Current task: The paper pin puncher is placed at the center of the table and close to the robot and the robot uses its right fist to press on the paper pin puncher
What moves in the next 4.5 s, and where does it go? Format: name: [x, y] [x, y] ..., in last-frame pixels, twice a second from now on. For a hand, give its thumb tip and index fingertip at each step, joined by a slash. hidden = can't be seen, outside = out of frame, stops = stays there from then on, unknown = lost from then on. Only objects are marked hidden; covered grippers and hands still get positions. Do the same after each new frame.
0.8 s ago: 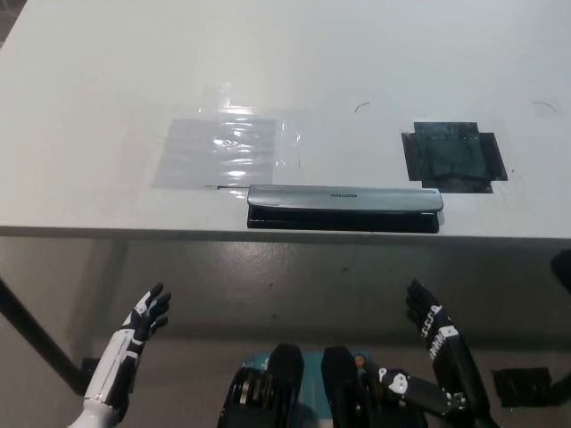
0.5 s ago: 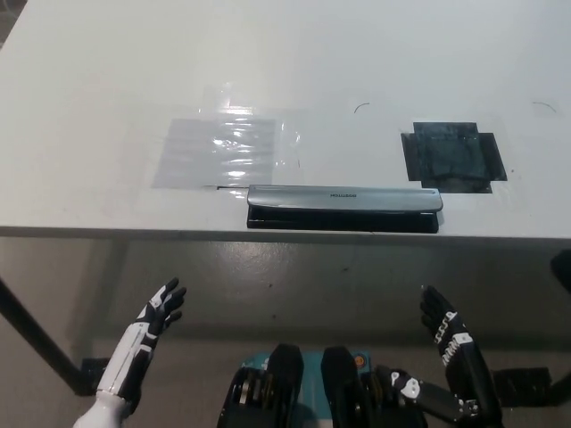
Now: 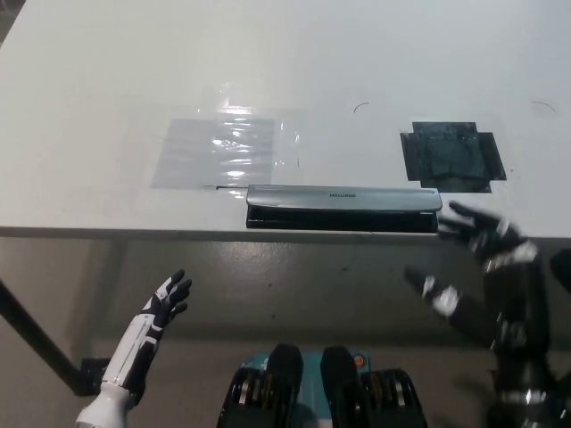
right robot hand: [406, 272]/[451, 204] [376, 54]/[443, 37] [247, 17]/[308, 4] [275, 93]/[331, 79] [294, 155]/[346, 140] [281, 157]/[330, 140] [275, 162]/[315, 155] [297, 145]/[344, 137] [360, 134]/[423, 118] [424, 267]/[488, 207]

